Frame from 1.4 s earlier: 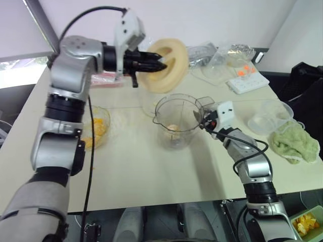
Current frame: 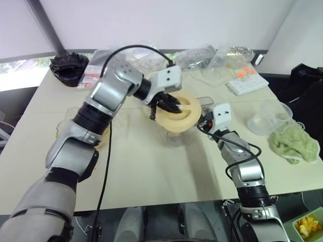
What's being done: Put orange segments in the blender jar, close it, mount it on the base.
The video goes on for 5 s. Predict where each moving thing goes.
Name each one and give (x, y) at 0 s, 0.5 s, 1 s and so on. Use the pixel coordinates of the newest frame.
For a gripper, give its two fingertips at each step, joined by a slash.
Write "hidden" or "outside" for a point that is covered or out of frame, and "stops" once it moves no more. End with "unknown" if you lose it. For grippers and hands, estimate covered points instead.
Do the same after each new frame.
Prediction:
yellow blender lid: (177, 112) (179, 111) (182, 111) (180, 108) (184, 110) (213, 35) (169, 8) (148, 14) (149, 16) (154, 24) (154, 26)
clear blender jar: (180, 120) (182, 121) (183, 122) (182, 120) (185, 122) (212, 59) (170, 38) (152, 46) (152, 48) (157, 52) (156, 54)
peeled orange piece: (174, 131) (175, 131) (177, 132) (176, 130) (178, 131) (197, 76) (164, 57) (148, 61) (149, 62) (153, 68) (152, 69)
left gripper: (182, 112)/(180, 104) (184, 111)/(182, 103) (187, 108)/(184, 103) (190, 108)/(179, 95) (169, 58)/(153, 53) (145, 119)/(131, 110) (146, 129)/(131, 119) stops
right gripper: (198, 113)/(205, 109) (199, 114)/(206, 110) (201, 115)/(208, 111) (201, 113)/(208, 109) (206, 115)/(213, 111) (236, 54)/(243, 49) (194, 31)/(201, 28) (173, 37)/(180, 33) (173, 39)/(180, 35) (178, 46)/(185, 43) (177, 49)/(184, 46)

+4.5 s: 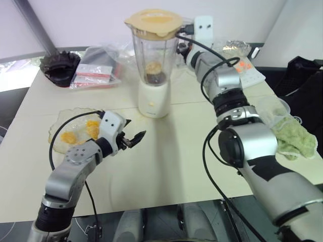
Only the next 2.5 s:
yellow blender lid: (154, 24) (154, 26) (147, 25) (149, 26) stops
left gripper: (146, 131)/(132, 120) (146, 132)/(132, 120) (148, 133)/(133, 122) (149, 132)/(135, 120) (150, 132)/(135, 120) (145, 138)/(132, 124)
right gripper: (178, 46)/(185, 43) (177, 49)/(184, 46) (171, 58)/(188, 54) (173, 59)/(191, 54) (173, 60)/(192, 55) (182, 68)/(203, 64)

